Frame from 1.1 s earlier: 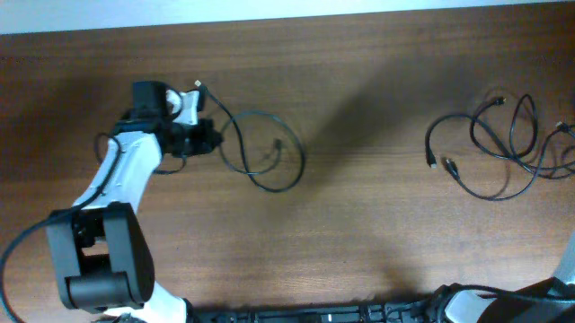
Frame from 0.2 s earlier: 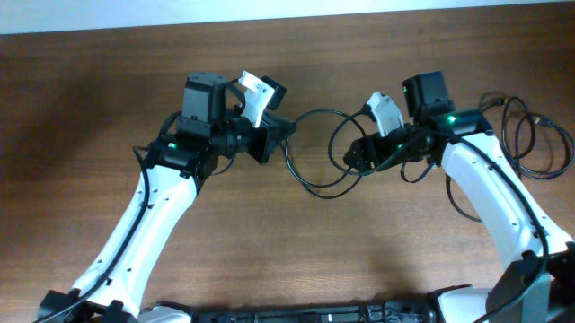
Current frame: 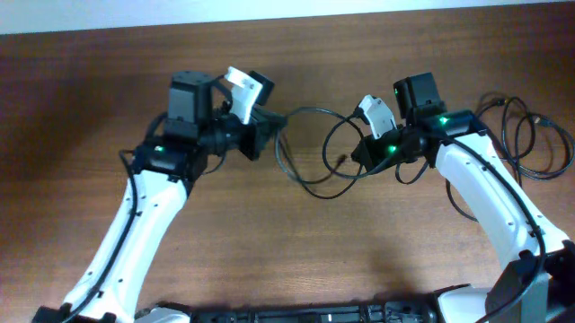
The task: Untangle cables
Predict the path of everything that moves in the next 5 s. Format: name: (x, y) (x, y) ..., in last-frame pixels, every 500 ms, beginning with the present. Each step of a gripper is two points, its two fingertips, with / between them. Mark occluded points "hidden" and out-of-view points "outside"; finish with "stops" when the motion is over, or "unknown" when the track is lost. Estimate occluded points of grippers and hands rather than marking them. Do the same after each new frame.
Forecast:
black cable with silver plug: (318, 151) (390, 143) (462, 135) (534, 127) stops
robot's left gripper: (287, 121)/(287, 121) (241, 127)/(273, 138) (230, 127)/(264, 137) (229, 125)/(263, 135) (190, 161)/(231, 162) (180, 209)/(224, 199) (151, 205)/(200, 197) stops
robot's right gripper: (354, 157)/(354, 157) (443, 31)/(444, 30) outside (499, 76)/(539, 106) (397, 134)/(441, 137) (398, 173)/(442, 176) (420, 181)/(471, 179) (420, 181)/(472, 179) (427, 194)/(483, 186) (419, 170)/(473, 158) (405, 176)/(451, 172)

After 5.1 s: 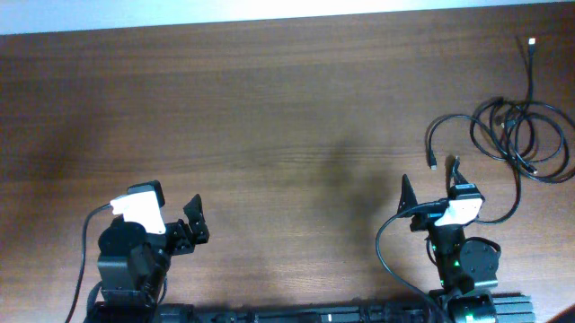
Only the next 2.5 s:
robot's left gripper: (150, 205)/(199, 197) (150, 205)/(199, 197) (169, 185)/(213, 182) (164, 177)/(216, 187) (173, 183)/(221, 196) (173, 183)/(221, 196)

